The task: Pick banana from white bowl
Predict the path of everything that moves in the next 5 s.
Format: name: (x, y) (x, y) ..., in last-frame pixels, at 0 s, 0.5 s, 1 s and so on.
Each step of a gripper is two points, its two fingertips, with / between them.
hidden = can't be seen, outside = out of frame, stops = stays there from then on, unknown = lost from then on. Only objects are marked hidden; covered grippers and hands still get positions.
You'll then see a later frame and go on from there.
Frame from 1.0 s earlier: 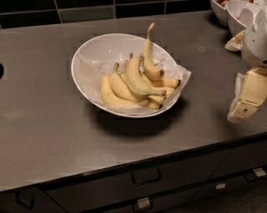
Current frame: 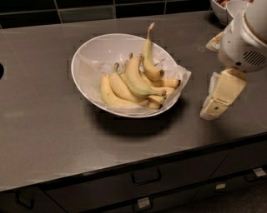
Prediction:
robot gripper with cream fingers: (206, 117)/(208, 47) (198, 114)/(202, 44) (176, 106)/(184, 36) (156, 103)/(167, 39) (149, 102)/(161, 45) (140, 104)/(153, 48) (131, 105)/(144, 52) (129, 101)/(142, 58) (132, 95)/(142, 68) (131, 93)/(140, 74) (132, 91)/(140, 74)

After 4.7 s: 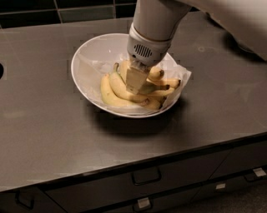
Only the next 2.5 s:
yellow banana with greenish stem: (138, 80) (138, 79) (137, 76) (135, 74) (133, 70) (143, 67)
robot gripper with cream fingers: (132, 92)/(140, 75) (132, 91)/(140, 74) (132, 88)/(140, 71) (132, 85)/(138, 67) (133, 83)/(138, 61) (148, 82)/(150, 57)

